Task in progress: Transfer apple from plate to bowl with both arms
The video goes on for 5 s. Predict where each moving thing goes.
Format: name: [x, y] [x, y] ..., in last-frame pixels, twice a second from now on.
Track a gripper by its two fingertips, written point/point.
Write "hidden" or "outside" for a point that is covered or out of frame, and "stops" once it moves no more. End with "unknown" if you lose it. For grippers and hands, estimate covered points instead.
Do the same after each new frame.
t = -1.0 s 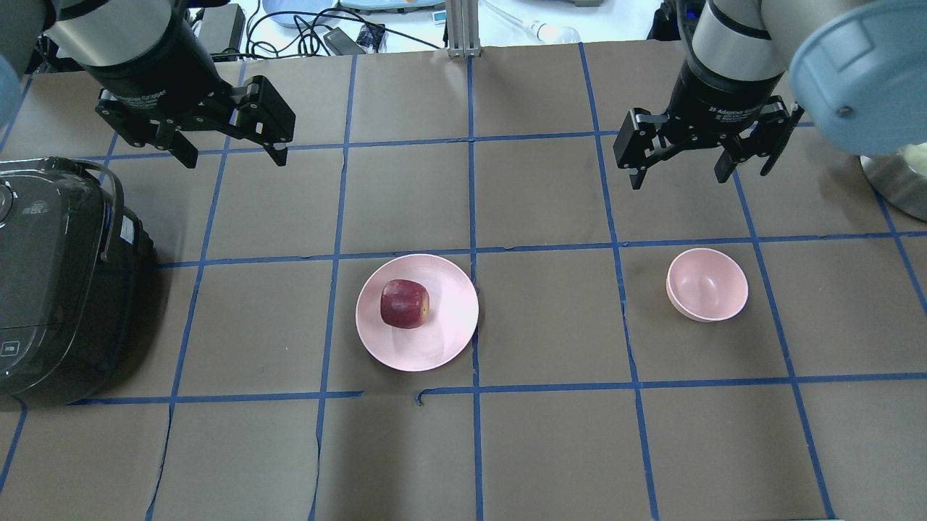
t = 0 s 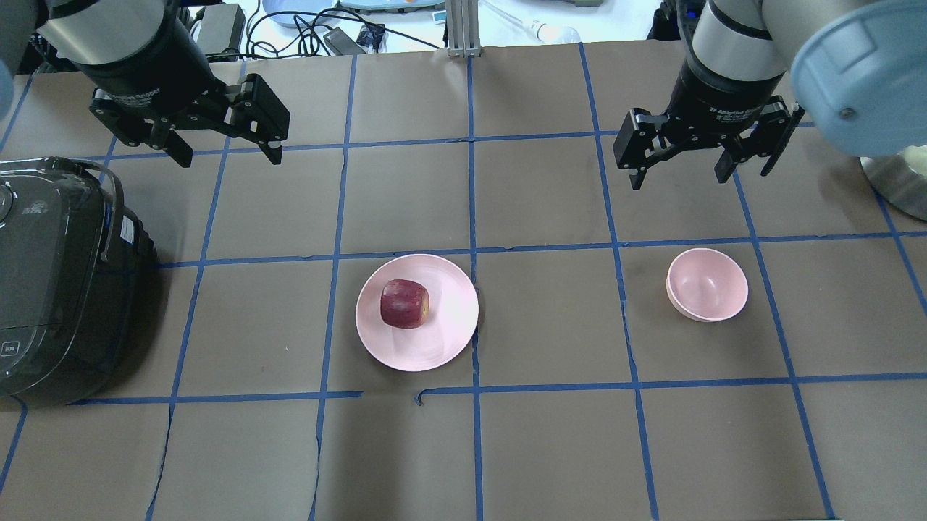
red apple: [404, 304] [404, 304] [404, 304] [404, 304] [404, 304] [404, 304] [404, 304] [404, 304] [404, 303] [407, 273] [416, 233]
small pink bowl: [707, 285] [707, 285] [707, 285] [707, 285] [707, 285] [707, 285] [707, 285] [707, 285] [707, 285] [707, 285] [695, 261]
robot's left gripper: [194, 161]/[276, 158] [194, 161]/[277, 157] [191, 161]/[274, 158] [198, 163]/[279, 158] [243, 183]/[322, 175] [325, 236]/[395, 231] [366, 274]/[425, 275] [377, 294]/[431, 300] [383, 305]/[430, 310] [388, 277]/[429, 279] [395, 238]/[438, 233]
robot's right gripper: [637, 183]/[715, 177] [637, 183]/[715, 177] [637, 183]/[714, 177] [637, 184]/[715, 177] [636, 183]/[714, 177] [648, 179]/[725, 173] [730, 182]/[800, 178] [729, 230]/[784, 220] [713, 265]/[762, 257] [715, 278]/[740, 275] [726, 269]/[730, 269]

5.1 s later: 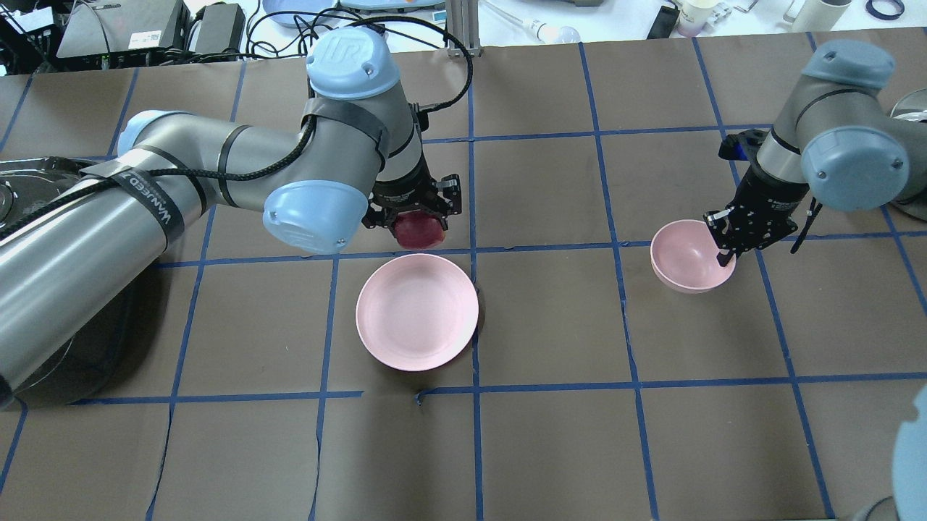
red apple: [417, 226] [429, 225] [440, 225] [452, 224] [489, 245] [527, 266] [548, 282] stops
small pink bowl: [692, 256] [644, 265] [596, 274] [547, 283] stops
robot's left gripper: [399, 234]/[442, 227] [423, 229]/[466, 215] [430, 233]/[473, 218] [433, 234]/[476, 220] [465, 252]/[507, 235] [515, 276]/[554, 257] [529, 291]/[566, 274] [529, 295]/[567, 278] [504, 262]/[558, 242] [437, 223]/[509, 210] [322, 181]/[401, 176]
robot's right gripper: [722, 264]/[725, 264] [642, 247]/[645, 247] [583, 273]/[586, 273] [574, 286]/[580, 285] [593, 240]/[640, 238] [680, 198]/[739, 198] [694, 198]/[754, 198] [696, 197]/[758, 196] [703, 185]/[767, 185] [715, 158]/[788, 165] [665, 163]/[742, 169]

